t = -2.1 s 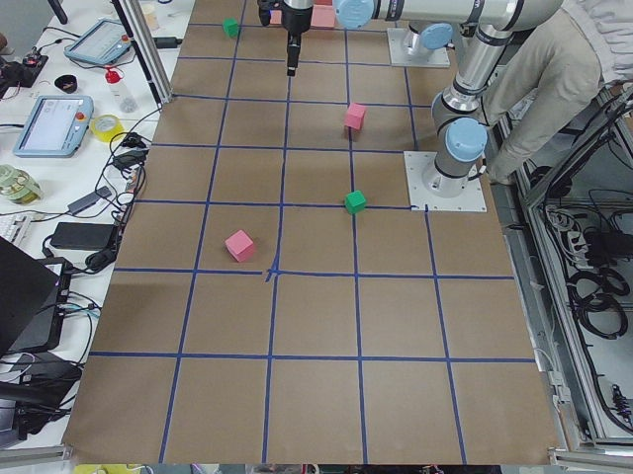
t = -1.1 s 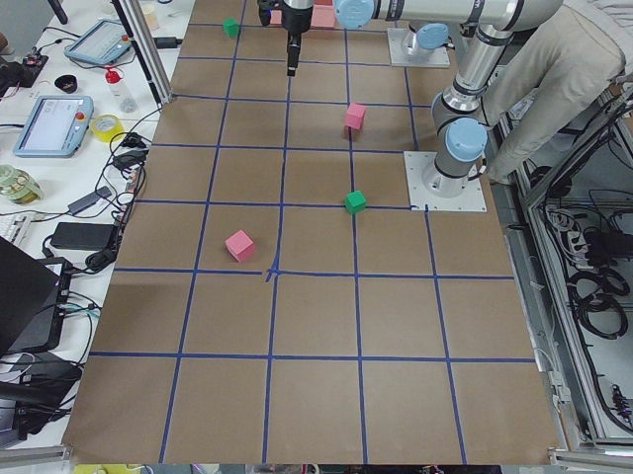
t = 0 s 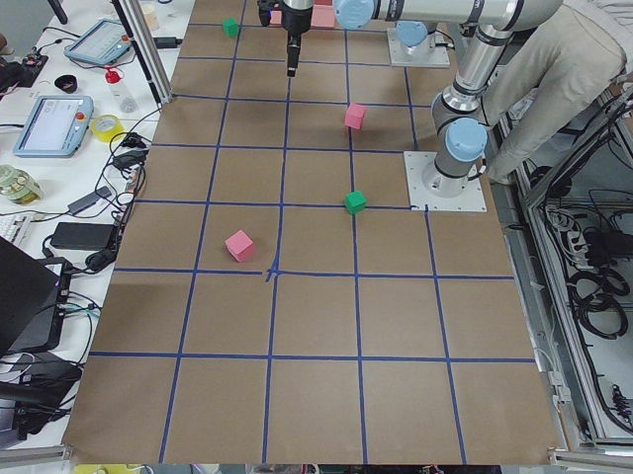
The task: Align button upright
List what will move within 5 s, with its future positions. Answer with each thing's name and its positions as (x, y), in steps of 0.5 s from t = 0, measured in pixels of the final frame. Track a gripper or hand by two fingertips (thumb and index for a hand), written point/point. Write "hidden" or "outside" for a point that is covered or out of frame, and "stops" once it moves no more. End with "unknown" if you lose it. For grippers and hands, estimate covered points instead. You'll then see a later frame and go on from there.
green-handled reacher tool: hidden hidden hidden hidden hidden hidden hidden hidden (584, 48) (561, 85) (537, 121)
human hand: outside outside outside outside outside outside outside outside (600, 34)/(591, 40) (582, 58)/(570, 65) (564, 81)/(550, 90)
robot's right gripper: outside outside (298, 4)/outside (298, 6)/outside (298, 8)/outside (299, 9)/outside (300, 12)/(301, 2) (302, 14)/(302, 4) (302, 14)/(303, 6) (303, 13)/(303, 8) (301, 8)/(301, 4)

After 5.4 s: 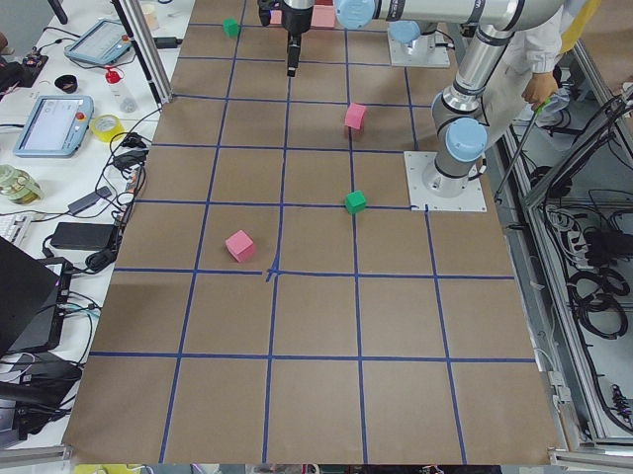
yellow push button: (292, 72) (291, 72) (291, 72) (288, 75) (284, 80) (281, 87) (280, 95) (281, 99) stops
green-handled reacher tool: (520, 148) (545, 206) (570, 264) hidden hidden hidden hidden hidden hidden hidden hidden
human hand: (550, 99)/(535, 109) (579, 148)/(562, 163) (609, 197)/(589, 217) outside outside outside outside outside outside outside outside
robot's left gripper: (291, 77)/(291, 58) (290, 77)/(291, 57) (290, 77)/(291, 57) (290, 77)/(290, 58) (289, 79)/(290, 59) (288, 79)/(289, 59) (276, 83)/(277, 63) (277, 85)/(278, 65) (283, 83)/(280, 63) (289, 82)/(285, 61) (290, 83)/(287, 61)
robot's right gripper: outside outside outside (272, 33)/(272, 28) (275, 71)/(276, 66) (275, 92)/(275, 86) (275, 99)/(275, 93) (276, 103)/(276, 97) (278, 105)/(278, 100) (280, 106)/(280, 100) (278, 91)/(277, 78)

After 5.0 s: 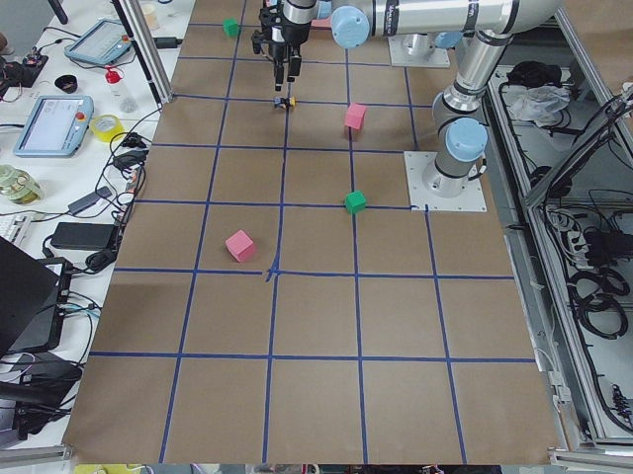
robot's left gripper: (290, 82)/(287, 61) (295, 86)/(292, 64) (294, 90)/(292, 69) (297, 98)/(296, 79) (295, 101)/(294, 84) (294, 108)/(294, 91) (292, 111)/(292, 95) (290, 111)/(290, 98) (288, 106)/(289, 99) (278, 97)/(279, 90) (281, 100)/(279, 92)
robot's right gripper: (278, 93)/(278, 80) (280, 51)/(278, 38) (290, 12)/outside (295, 9)/outside (295, 9)/outside outside outside outside stops

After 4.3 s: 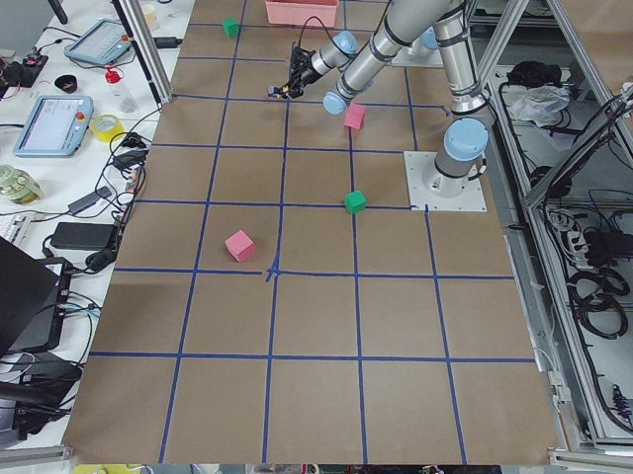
robot's left gripper: (283, 99)/(283, 92) (276, 100)/(276, 92) (286, 94)/(282, 85) (287, 86)/(279, 79) (288, 84)/(279, 80) (290, 87)/(281, 84) (293, 86)/(274, 79) (276, 73)/(258, 56) (275, 67)/(270, 45) (287, 58)/(292, 38) (294, 63)/(298, 45)

